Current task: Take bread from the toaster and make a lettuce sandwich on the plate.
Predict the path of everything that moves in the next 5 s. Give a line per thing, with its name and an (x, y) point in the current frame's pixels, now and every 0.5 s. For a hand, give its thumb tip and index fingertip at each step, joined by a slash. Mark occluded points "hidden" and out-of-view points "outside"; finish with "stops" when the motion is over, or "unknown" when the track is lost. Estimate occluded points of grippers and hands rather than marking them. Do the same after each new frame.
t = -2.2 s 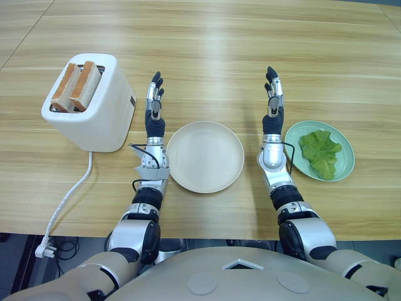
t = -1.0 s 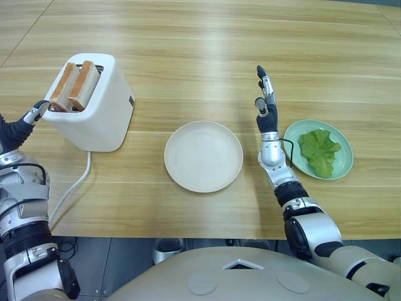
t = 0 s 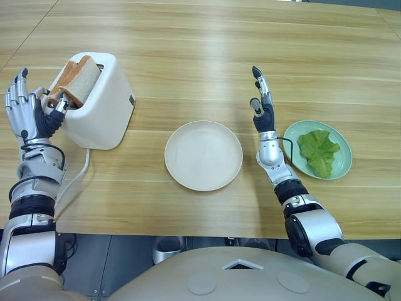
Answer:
white bread slice: (65, 87) (63, 84) (45, 68) (66, 44) (216, 152) (204, 154) (201, 157) (202, 160) stops
green lettuce leaf: (320, 152) (320, 152) (320, 152) (320, 152) (320, 152) (324, 155) (323, 152) (319, 146) (294, 129) (234, 130) (204, 152)
mint green plate: (318, 150) (318, 150) (318, 150) (318, 150) (318, 150) (320, 149) (322, 149) (326, 149) stops
left robot hand: (64, 95)/(48, 92) (60, 93)/(46, 89) (22, 59)/(7, 58) (2, 26)/(0, 22) (202, 130)/(195, 127) (189, 141)/(182, 136) (182, 144)/(172, 133) (177, 143)/(165, 123) (168, 139)/(153, 111) (153, 130)/(120, 84) (141, 117)/(98, 67)
right robot hand: (254, 101)/(254, 68) (261, 98)/(262, 65) (264, 97)/(268, 66) (276, 93)/(279, 63) (328, 85)/(353, 53) (322, 123)/(346, 96) (320, 139)/(339, 117) (322, 142)/(332, 125) (299, 129)/(303, 116) (239, 129)/(240, 118) (210, 151)/(209, 140)

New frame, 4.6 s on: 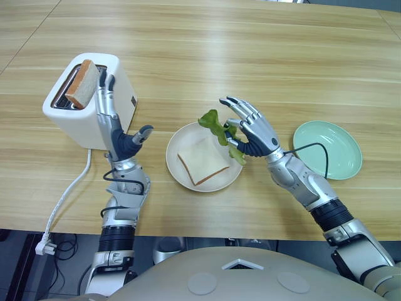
white bread slice: (83, 87) (83, 87) (83, 87) (83, 87) (86, 85) (61, 52) (114, 59) (214, 107) (208, 135) (204, 146) (202, 152)
green lettuce leaf: (222, 135) (199, 156) (205, 152) (205, 150) (204, 150) (204, 150) (204, 150) (204, 150) (204, 150) (205, 151) (203, 154)
left robot hand: (150, 128)/(112, 77) (139, 114)/(94, 65) (107, 99)/(51, 61) (95, 96)/(47, 70) (87, 95)/(64, 86) (49, 63)/(29, 60) (90, 69)/(74, 66) (187, 114)/(179, 107) (185, 133)/(178, 127) (184, 142)/(177, 136) (168, 131)/(148, 112)
right robot hand: (227, 134)/(227, 124) (205, 156)/(204, 144) (210, 150)/(209, 139) (207, 158)/(203, 127) (209, 160)/(203, 112) (217, 150)/(216, 96) (226, 146)/(227, 100) (233, 157)/(231, 116) (229, 178)/(219, 127) (220, 198)/(206, 154) (214, 208)/(198, 168)

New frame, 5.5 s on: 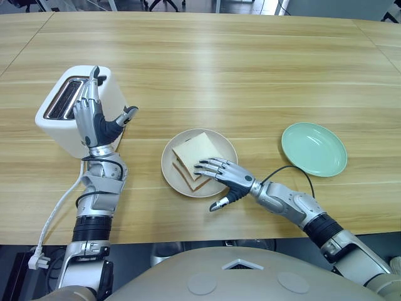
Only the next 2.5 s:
white bread slice: (198, 167) (200, 163) (203, 154) (208, 124) (205, 107) (206, 105)
white bread slice: (199, 156) (200, 151) (203, 141) (206, 113) (203, 98) (204, 96)
green lettuce leaf: (200, 157) (202, 153) (206, 144) (209, 116) (206, 100) (207, 98)
beige plate: (199, 163) (201, 161) (205, 152) (209, 120) (206, 104) (207, 102)
mint green plate: (315, 149) (319, 150) (322, 150) (322, 150) (324, 150) (326, 150)
left robot hand: (136, 108)/(96, 68) (160, 167)/(145, 145) (185, 202)/(190, 196) (203, 157)/(205, 151) (197, 130)/(196, 122) (189, 115)/(186, 105)
right robot hand: (211, 209)/(195, 172) (229, 210)/(220, 191) (237, 200)/(234, 195) (216, 159)/(215, 152) (220, 136)/(220, 127) (231, 127)/(232, 117)

